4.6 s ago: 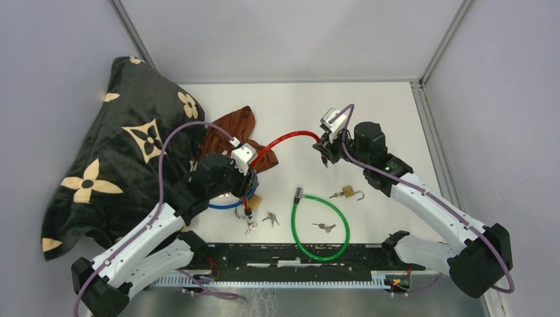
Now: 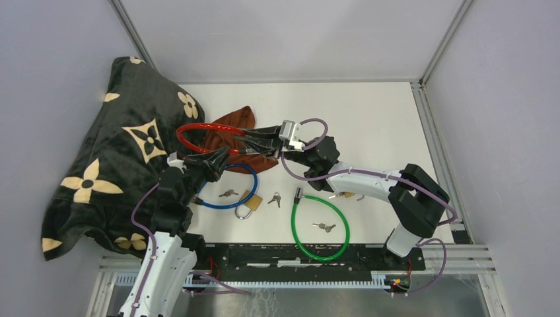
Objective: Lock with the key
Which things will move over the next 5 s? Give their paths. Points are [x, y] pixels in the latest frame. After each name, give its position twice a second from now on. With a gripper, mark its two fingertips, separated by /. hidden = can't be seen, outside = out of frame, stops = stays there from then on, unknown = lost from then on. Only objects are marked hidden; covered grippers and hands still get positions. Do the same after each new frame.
red cable lock: [219, 140] [220, 141] [221, 141] [219, 136] [216, 133] [217, 127] [217, 123] [214, 122] [211, 122] [208, 122] [204, 123]
robot's left gripper: [228, 148]/[228, 148] [230, 149]/[230, 149] [231, 150]/[231, 150] [229, 148]/[229, 148] [226, 141]/[226, 141] [225, 136]/[225, 136] [225, 138]/[225, 138] [224, 139]/[224, 139] stops
robot's right gripper: [234, 133]/[235, 131] [236, 136]/[237, 134] [242, 135]/[243, 133] [240, 141]/[241, 137] [242, 142]/[243, 137] [246, 149]/[247, 144] [251, 143]/[252, 139] [241, 150]/[242, 143] [237, 150]/[239, 139] [234, 150]/[237, 136] [231, 143]/[234, 130]

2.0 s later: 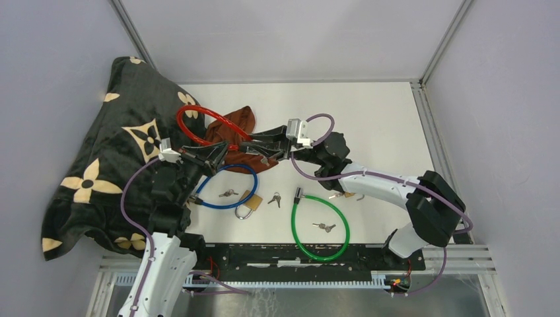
red cable lock: [216, 133] [217, 128] [218, 123] [214, 122] [211, 122] [208, 122] [204, 123] [202, 130] [201, 137] [207, 141] [214, 144]
robot's left gripper: [227, 142]/[227, 142] [225, 136]/[225, 136] [225, 138]/[225, 138] [224, 139]/[224, 139] [222, 139]/[222, 139] [220, 138]/[220, 138] [220, 138]/[220, 138] [220, 137]/[220, 137] [225, 141]/[228, 142] [231, 153]/[232, 155] [234, 151]/[236, 153]
robot's right gripper: [242, 141]/[243, 137] [246, 149]/[247, 143] [251, 143]/[252, 139] [242, 150]/[243, 143] [237, 149]/[240, 140] [234, 150]/[237, 136] [231, 144]/[234, 129] [231, 143]/[232, 136] [231, 154]/[232, 146] [235, 164]/[235, 156] [241, 165]/[242, 157]

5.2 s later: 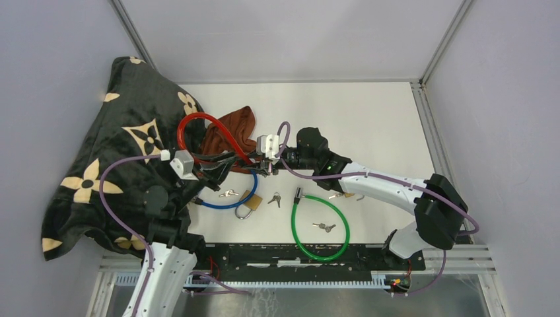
red cable lock: [217, 144] [218, 142] [219, 139] [214, 142] [207, 147] [209, 154] [215, 147] [224, 145] stops
robot's left gripper: [235, 152]/[236, 153] [235, 154]/[237, 155] [228, 148]/[230, 149] [221, 146]/[221, 146] [206, 139]/[206, 139] [226, 152]/[226, 151] [225, 149]/[226, 148] [205, 155]/[207, 155] [202, 160]/[203, 160] [209, 167]/[210, 166] [212, 166]/[213, 165]
robot's right gripper: [242, 166]/[242, 158] [243, 167]/[244, 158] [247, 156]/[247, 155] [251, 139]/[251, 138] [238, 145]/[239, 144] [222, 168]/[222, 167] [244, 150]/[245, 149] [284, 166]/[286, 162] [278, 157]/[294, 140] [221, 197]/[229, 173] [215, 193]/[218, 186]

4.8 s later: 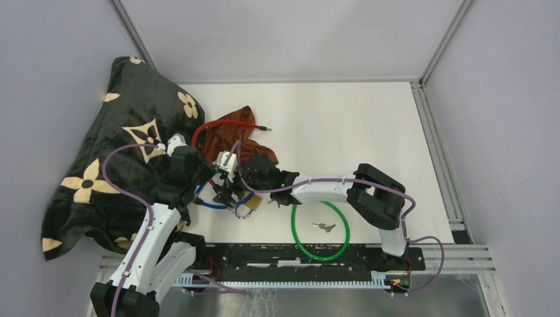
red cable lock: [219, 147] [228, 149] [234, 151] [238, 152] [240, 153] [240, 153] [240, 154] [240, 156] [242, 161] [244, 168] [240, 164]
robot's left gripper: [211, 167]/[212, 166] [207, 168]/[219, 162] [213, 150]/[229, 168] [236, 139]/[241, 160] [247, 163]/[247, 164] [244, 178]/[245, 179] [246, 178]/[246, 179] [246, 182]/[247, 183] [241, 170]/[248, 186] [229, 159]/[240, 158] [233, 175]/[242, 166]
robot's right gripper: [214, 198]/[220, 178] [227, 193]/[230, 187] [245, 175]/[247, 172] [251, 183]/[253, 179] [256, 177]/[262, 162] [279, 185]/[283, 161] [269, 172]/[265, 158] [267, 159]/[265, 155] [274, 180]/[274, 173] [273, 192]/[275, 186] [264, 189]/[267, 183]

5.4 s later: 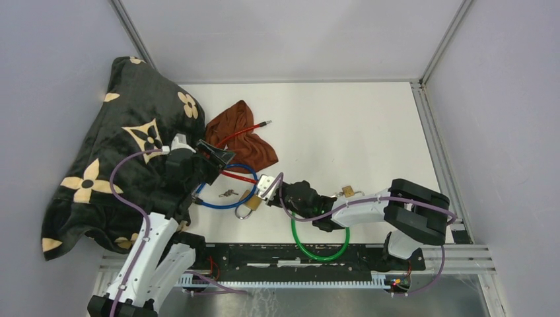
red cable lock: [238, 161] [237, 157] [236, 156] [235, 156] [249, 151] [260, 151] [262, 149] [262, 146] [260, 143] [258, 140] [247, 141]
robot's left gripper: [224, 166]/[232, 154] [235, 183]/[242, 165] [241, 167]/[241, 166] [240, 171]/[241, 170] [244, 168]/[245, 169] [243, 171]/[244, 172] [245, 170]/[246, 171] [246, 167]/[247, 168] [246, 165]/[247, 166] [247, 160]/[248, 161] [238, 146]/[239, 147]
robot's right gripper: [263, 186]/[266, 180] [259, 181]/[262, 176] [256, 182]/[259, 177] [253, 191]/[259, 175] [293, 144]/[310, 121] [285, 150]/[297, 127] [284, 151]/[294, 132] [286, 152]/[295, 137] [289, 152]/[299, 137] [289, 142]/[291, 139] [270, 147]/[271, 143]

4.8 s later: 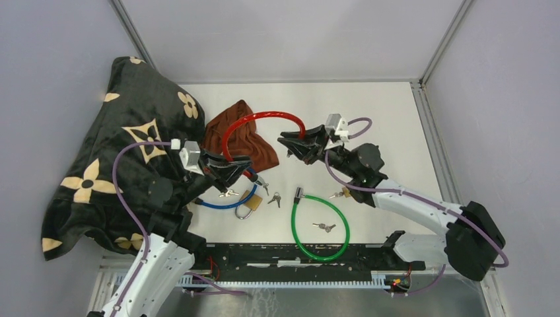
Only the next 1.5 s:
red cable lock: [256, 137] [228, 149] [225, 164] [224, 176]
robot's left gripper: [250, 157]/[251, 158] [218, 152]/[219, 153] [217, 174]/[218, 176] [216, 179]/[217, 181]
robot's right gripper: [279, 137]/[280, 134] [249, 148]/[250, 144] [237, 168]/[238, 163] [237, 166]/[238, 161]

